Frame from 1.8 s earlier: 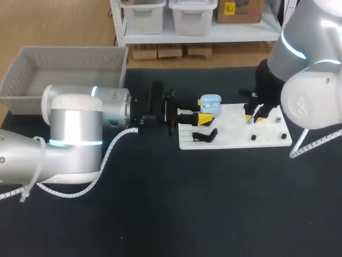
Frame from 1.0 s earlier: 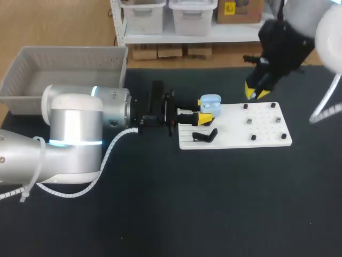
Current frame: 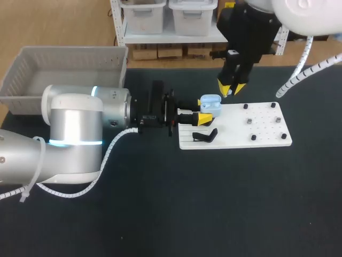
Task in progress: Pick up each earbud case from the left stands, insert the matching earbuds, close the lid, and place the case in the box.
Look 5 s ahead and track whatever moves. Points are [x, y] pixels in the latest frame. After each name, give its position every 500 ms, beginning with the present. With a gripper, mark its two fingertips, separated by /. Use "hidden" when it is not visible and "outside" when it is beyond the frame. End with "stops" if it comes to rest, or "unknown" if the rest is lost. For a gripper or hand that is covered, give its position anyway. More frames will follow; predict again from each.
light blue earbud: [228, 93] [221, 97] [213, 99] [210, 101] [210, 102] [210, 103] [209, 104] [208, 104] stops
robot's right gripper: [225, 94]/[231, 93] [218, 97]/[224, 96] [210, 99]/[215, 97] [207, 101]/[212, 100] [207, 103]/[211, 101] [207, 103]/[212, 102] [207, 105]/[211, 103] [205, 105]/[210, 103] [203, 107]/[211, 104] [197, 95]/[225, 87] [207, 79]/[240, 76]

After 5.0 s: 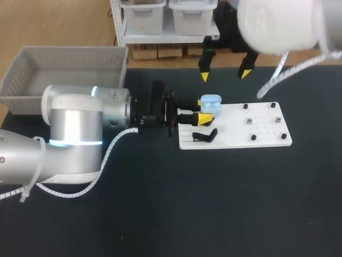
light blue earbud case: [211, 106] [211, 107] [211, 108] [211, 108] [211, 107] [211, 107] [211, 107] [211, 107] [205, 104] [189, 96] [165, 85]
robot's left gripper: [211, 108]/[211, 115] [211, 108]/[211, 115] [211, 110]/[211, 117] [210, 109]/[211, 116] [211, 108]/[211, 115] [211, 108]/[211, 115] [211, 108]/[211, 115] [211, 108]/[211, 115] [211, 109]/[211, 116] [207, 104]/[208, 111] [162, 83]/[164, 88]
robot's right gripper: [207, 79]/[240, 76] [215, 88]/[247, 86] [216, 94]/[249, 92] [215, 95]/[248, 93] [214, 83]/[247, 81] [211, 82]/[243, 79] [211, 90]/[242, 87] [213, 99]/[245, 95] [213, 101]/[245, 97] [218, 72]/[250, 70] [228, 78]/[262, 76]

